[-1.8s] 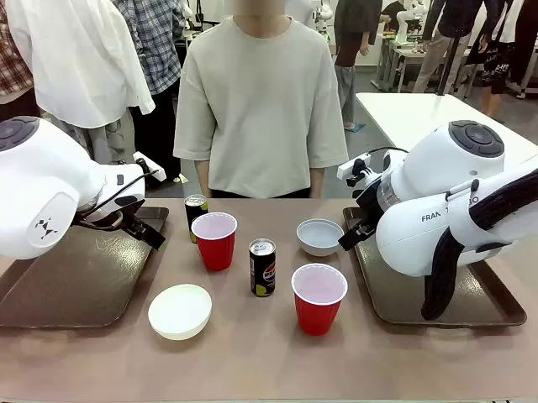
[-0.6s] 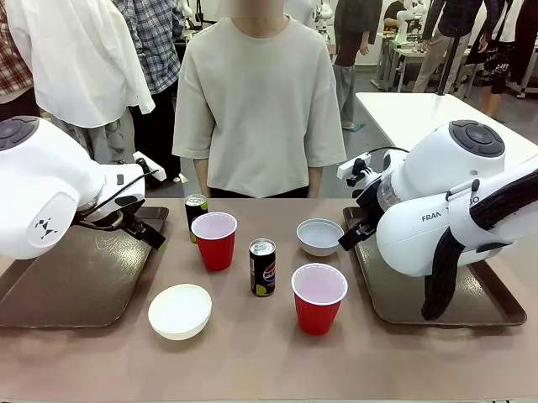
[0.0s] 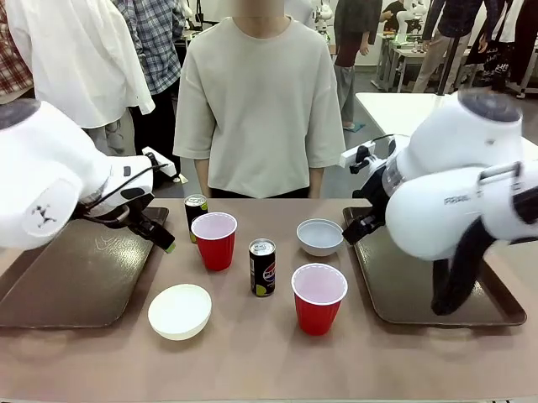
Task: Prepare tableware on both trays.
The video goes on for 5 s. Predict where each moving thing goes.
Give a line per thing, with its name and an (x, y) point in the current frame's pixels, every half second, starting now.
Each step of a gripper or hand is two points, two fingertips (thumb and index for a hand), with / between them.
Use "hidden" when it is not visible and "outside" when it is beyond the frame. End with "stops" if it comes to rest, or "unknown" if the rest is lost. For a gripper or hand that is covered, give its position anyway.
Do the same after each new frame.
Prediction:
red plastic cup: (215, 240) (215, 240) (215, 240) (215, 240) (215, 240) (215, 240) (215, 240) (215, 240) (216, 240) (223, 224) (238, 148)
hand on the left: outside outside outside outside outside outside outside (195, 156)/(187, 164) (220, 190)/(193, 208) (236, 196)/(201, 226) (233, 125)/(232, 154)
robot's left gripper: (179, 250)/(151, 232) (159, 271)/(125, 252) (166, 249)/(136, 239) (98, 173)/(104, 194) (49, 172)/(53, 201) stops
robot's right gripper: (377, 224)/(347, 243) (420, 236)/(381, 256) (396, 231)/(362, 243) (423, 187)/(409, 164) (469, 203)/(461, 174) (472, 203)/(462, 174) (473, 204)/(462, 175) (473, 204)/(462, 175) (442, 166)/(406, 152) (401, 174)/(358, 170) (399, 168)/(356, 164)

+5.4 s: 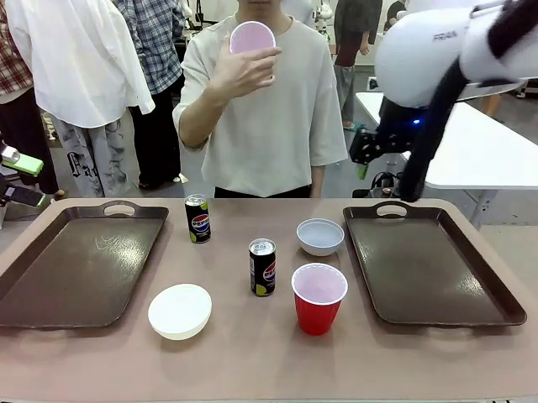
red plastic cup: (251, 46) (231, 89) (141, 180) (90, 227) stops
black Pepsi can: (262, 267) (262, 267) (262, 267) (262, 267) (262, 267) (262, 267) (262, 267) (262, 267) (262, 267) (286, 235) hidden
gray bowl: (320, 237) (320, 237) (320, 237) (320, 237) (320, 237) (320, 237) (320, 236) (318, 227) (351, 205) (385, 207) (399, 223)
hand on the left: (228, 35)/(281, 50) (214, 67)/(237, 95) (151, 159)/(117, 176) (125, 182)/(91, 189) outside outside outside outside outside outside outside
hand on the right: outside outside outside outside outside outside (281, 186)/(282, 200) (262, 205)/(276, 217) (247, 241)/(266, 250) (271, 222)/(288, 228) (358, 202)/(378, 202)
robot's right gripper: (405, 176)/(361, 177) (436, 198)/(389, 196) (380, 208)/(342, 204) (358, 216)/(322, 213) (353, 222)/(321, 221) (347, 234)/(332, 234) (341, 235)/(341, 235) (341, 234)/(340, 234) (369, 187)/(368, 187) (428, 205)/(427, 205) (426, 209)/(425, 209)

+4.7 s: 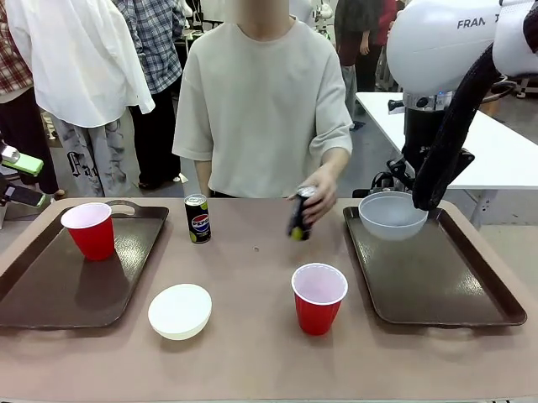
black Pepsi can: (303, 213) hidden (424, 228) stops
black Pepsi can: (198, 218) (198, 218) (198, 218) (198, 218) (198, 218) (198, 218) (198, 218) (198, 218) (198, 218) (216, 186) (225, 164)
gray bowl: (393, 216) (403, 228) (439, 255) (417, 254) (410, 252) (409, 267) (410, 273) stops
hand on the left: outside outside outside outside outside outside outside (206, 177)/(197, 187) (215, 204)/(189, 222) (221, 172)/(210, 203) (222, 151)/(223, 179)
hand on the right: (288, 198)/(305, 204) (405, 204)/(426, 201) (402, 217)/(442, 210) outside outside outside outside outside outside outside outside
robot's right gripper: (425, 207)/(424, 207) (441, 221)/(440, 221) (474, 247)/(474, 247) (448, 249)/(447, 249) (443, 247)/(443, 247) (434, 267)/(434, 267) (444, 261)/(424, 261) (458, 247)/(424, 241) (480, 256)/(464, 232) (463, 233)/(457, 195) (460, 236)/(454, 197)

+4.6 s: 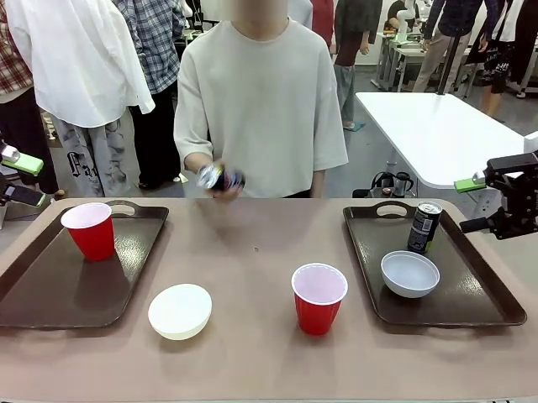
black Pepsi can: (221, 178) (226, 160) (231, 143) (219, 144) (141, 223) (126, 240) (126, 241) (126, 241) (126, 241) hidden hidden
hand on the left: (222, 162)/(215, 196) (223, 148)/(225, 175) (223, 134)/(234, 154) (212, 140)/(223, 153) (152, 221)/(128, 236) (152, 213)/(136, 217) (194, 179)/(192, 185) outside outside outside outside
robot's left gripper: (48, 173)/(51, 202) (48, 173)/(51, 202) (52, 175)/(53, 203) (114, 219)/(90, 222) outside outside (64, 255)/(37, 239) (157, 286)/(125, 267) (155, 281)/(123, 264) (177, 305)/(138, 289) (177, 309)/(156, 303)

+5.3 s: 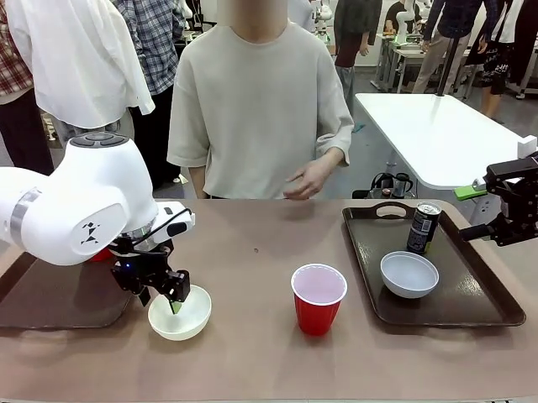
red plastic cup: (319, 298) (319, 298) (320, 268) (344, 220) (387, 220) (386, 222) stops
white bowl: (180, 311) (181, 312) (157, 269) (109, 231) (79, 232) (74, 243) (71, 257) (75, 277) (79, 286) (81, 291) (81, 291)
hand on the right: (287, 181)/(284, 194) (297, 253)/(330, 260) (306, 235)/(329, 243) (332, 197)/(350, 201) (367, 205)/(395, 204) (347, 206)/(368, 205) (331, 207)/(346, 207) outside outside outside outside
robot's left gripper: (186, 312)/(157, 305) (176, 315)/(166, 312) (164, 287)/(162, 287) (93, 233)/(91, 233) (64, 235)/(62, 235) (58, 237)/(55, 237) (55, 263)/(53, 263) (61, 281)/(59, 281) (78, 289)/(57, 289) (83, 270)/(40, 269) (90, 251)/(47, 253)

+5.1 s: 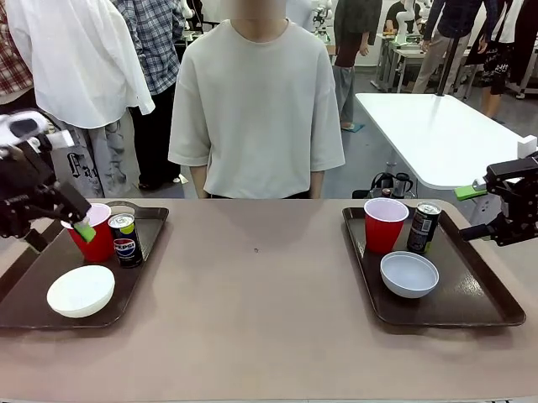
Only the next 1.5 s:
robot's left gripper: (96, 243)/(53, 251) (63, 173)/(54, 216) (25, 156)/(29, 207) (25, 158)/(26, 209)

